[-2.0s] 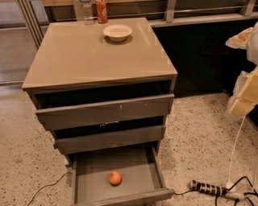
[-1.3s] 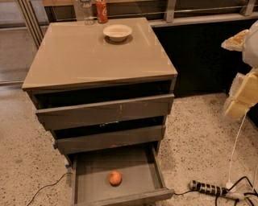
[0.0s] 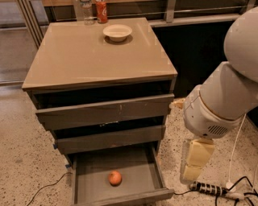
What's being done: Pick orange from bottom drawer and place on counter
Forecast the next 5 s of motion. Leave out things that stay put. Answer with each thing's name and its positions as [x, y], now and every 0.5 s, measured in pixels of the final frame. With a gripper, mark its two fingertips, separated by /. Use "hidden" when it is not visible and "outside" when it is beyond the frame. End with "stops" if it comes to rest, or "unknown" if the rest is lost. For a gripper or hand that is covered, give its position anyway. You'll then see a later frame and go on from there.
white robot gripper with yellow fingers: [170, 106]/[186, 182] [169, 98]/[180, 160] [165, 100]/[175, 155] [161, 107]/[171, 159] [154, 115]/[165, 165] [146, 123]/[157, 170] [137, 131]/[148, 176] [132, 125]/[139, 164] [129, 131]/[136, 169] [125, 136]/[133, 173] [124, 136]/[132, 171]

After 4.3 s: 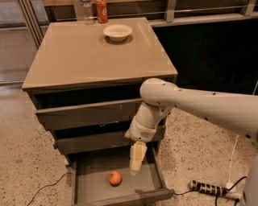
white robot gripper with yellow fingers: [125, 136]/[133, 173] [124, 136]/[132, 172] [123, 136]/[131, 170] [123, 137]/[131, 169] [122, 143]/[127, 167] [123, 151]/[126, 160] [124, 155]/[126, 156] [124, 155]/[126, 156] [123, 156]/[124, 157] [121, 156]/[123, 158] [120, 157]/[122, 159]

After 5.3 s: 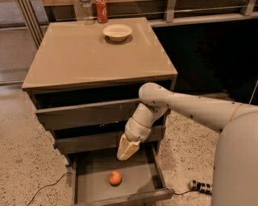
white robot gripper with yellow fingers: [119, 157]/[121, 159] [117, 157]/[119, 158] [114, 156]/[116, 157] [111, 156]/[112, 157] [109, 153]/[110, 154] [109, 153]/[110, 154] [109, 151]/[110, 155] [109, 144]/[112, 161] [109, 134]/[114, 171] [109, 127]/[116, 173] [111, 123]/[117, 167]

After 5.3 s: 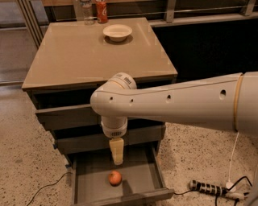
white robot gripper with yellow fingers: [112, 120]/[118, 163] [111, 121]/[118, 164] [111, 122]/[118, 165] [111, 123]/[118, 166] [110, 125]/[117, 167] [110, 127]/[117, 168] [110, 128]/[117, 169] [106, 127]/[119, 168] [104, 128]/[120, 168] stops

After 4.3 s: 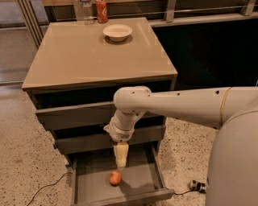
white robot gripper with yellow fingers: [104, 128]/[121, 168] [103, 128]/[121, 169] [102, 128]/[120, 170] [102, 128]/[121, 170] [102, 129]/[121, 170] [101, 129]/[122, 170] [101, 131]/[122, 171] [101, 135]/[121, 175] [101, 139]/[120, 177] [101, 142]/[120, 180] [101, 145]/[119, 182]

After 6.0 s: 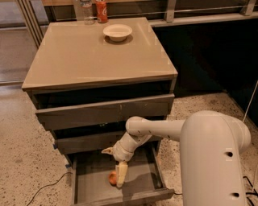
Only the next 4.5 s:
white robot gripper with yellow fingers: [102, 152]/[119, 187] [102, 154]/[119, 188] [102, 157]/[120, 189] [102, 157]/[118, 192] [102, 158]/[117, 193] [103, 159]/[117, 193] [104, 161]/[117, 193] [105, 163]/[117, 193] [106, 164]/[118, 194] [106, 166]/[118, 195]

